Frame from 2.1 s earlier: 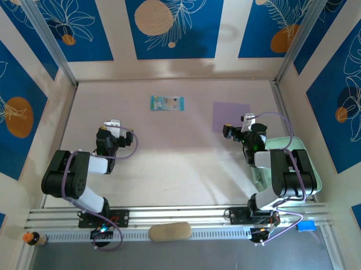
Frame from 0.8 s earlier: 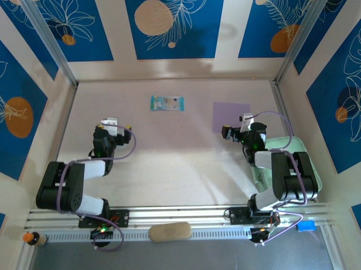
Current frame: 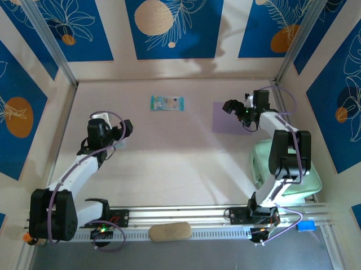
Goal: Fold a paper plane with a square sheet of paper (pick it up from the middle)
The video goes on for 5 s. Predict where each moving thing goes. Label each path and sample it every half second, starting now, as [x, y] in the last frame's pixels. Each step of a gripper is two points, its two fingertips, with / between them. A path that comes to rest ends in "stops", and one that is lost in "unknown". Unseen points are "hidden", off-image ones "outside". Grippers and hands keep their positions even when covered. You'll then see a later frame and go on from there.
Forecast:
purple square paper sheet: [232, 118] [229, 120] [216, 132] [203, 145] [199, 150] [195, 155] stops
robot's left gripper: [111, 129]/[128, 123] [118, 139]/[132, 131] [115, 144]/[129, 133] [116, 148]/[131, 139] [120, 148]/[135, 140] [120, 148]/[136, 141] [121, 146]/[136, 140] [121, 146]/[137, 140] [124, 147]/[138, 140] [127, 150]/[142, 144] [128, 152]/[143, 145]
robot's right gripper: [225, 109]/[238, 118] [219, 113]/[231, 123] [208, 127]/[219, 137] [193, 137]/[205, 145] [196, 147]/[208, 155] [187, 156]/[198, 166] [187, 155]/[199, 164] [190, 158]/[203, 166] [194, 156]/[208, 165] [197, 156]/[211, 164] [207, 149]/[220, 157]

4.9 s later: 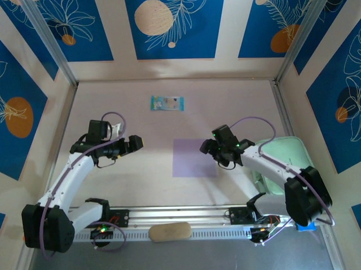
purple square paper sheet: [194, 157] [194, 157] [191, 159] [187, 160] [182, 162] [182, 162] [182, 162] [182, 162] [181, 162] [177, 162] [177, 162]
robot's left gripper: [128, 151]/[143, 145] [131, 153]/[145, 147] [140, 157]/[153, 151] [149, 157]/[163, 154] [149, 157]/[163, 153] [148, 156]/[163, 153] [149, 154]/[164, 151] [151, 153]/[166, 151] [152, 153]/[167, 151] [151, 154]/[166, 152] [162, 152]/[178, 154]
robot's right gripper: [205, 149]/[219, 158] [203, 149]/[217, 157] [196, 151]/[207, 158] [186, 153]/[197, 161] [185, 155]/[196, 164] [194, 154]/[206, 162] [196, 153]/[208, 161] [195, 153]/[206, 161] [188, 159]/[200, 166] [186, 158]/[197, 166] [200, 149]/[212, 157]

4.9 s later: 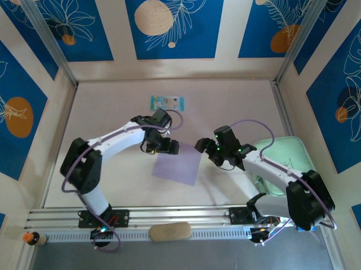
purple square paper sheet: [177, 162] [177, 162] [177, 162] [177, 162] [177, 162] [178, 162] [178, 162] [185, 155] [193, 154] [193, 159] [191, 161]
robot's left gripper: [159, 152]/[174, 153] [165, 153]/[182, 158] [165, 153]/[182, 158] [167, 156]/[185, 161] [166, 158]/[184, 163] [166, 159]/[183, 163] [171, 159]/[181, 162] [178, 154]/[186, 153] [187, 155]/[192, 152] [186, 159]/[192, 155] [180, 163]/[188, 160]
robot's right gripper: [198, 148]/[209, 156] [206, 149]/[218, 158] [205, 149]/[217, 158] [206, 153]/[218, 161] [206, 155]/[219, 163] [207, 154]/[219, 163] [206, 151]/[219, 160] [211, 143]/[221, 153] [207, 143]/[215, 151] [205, 146]/[213, 153] [204, 148]/[212, 155]

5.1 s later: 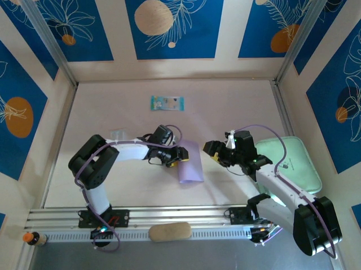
purple square paper sheet: [190, 161] [187, 162] [184, 162] [182, 162] stops
robot's left gripper: [180, 164]/[188, 160] [174, 163]/[185, 160] [170, 160]/[179, 159] [166, 162]/[175, 160] stops
robot's right gripper: [203, 148]/[212, 155] [203, 150]/[211, 157] [199, 154]/[208, 161] [196, 157]/[205, 164] [194, 156]/[204, 162] [194, 155]/[203, 162] [194, 155]/[203, 162] [194, 155]/[203, 161] [194, 155]/[203, 161] [193, 160]/[197, 163] [186, 161]/[187, 161]

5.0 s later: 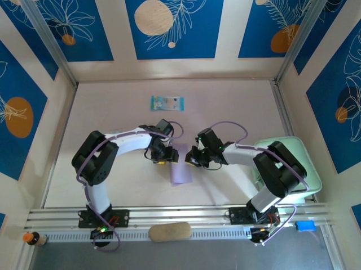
purple square paper sheet: [180, 163] [180, 163] [182, 163] [188, 162] stops
robot's left gripper: [165, 163]/[175, 163] [165, 163]/[175, 163] [165, 162]/[177, 161] [175, 147]/[179, 146] [185, 152]/[185, 152] [183, 159]/[183, 159] [177, 164]/[177, 164] [183, 154]/[183, 154] [179, 157]/[179, 157] [180, 153]/[180, 153] [178, 151]/[178, 151]

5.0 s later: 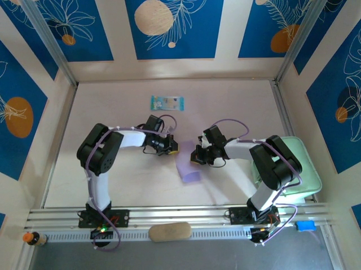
robot's left gripper: [178, 151]/[178, 151] [178, 147]/[178, 147] [177, 146]/[177, 146] [173, 139]/[173, 139] [177, 141]/[177, 141] [181, 159]/[181, 159] [178, 166]/[178, 166] [182, 162]/[182, 162] [180, 171]/[180, 171] [181, 167]/[181, 167] [180, 176]/[180, 176]

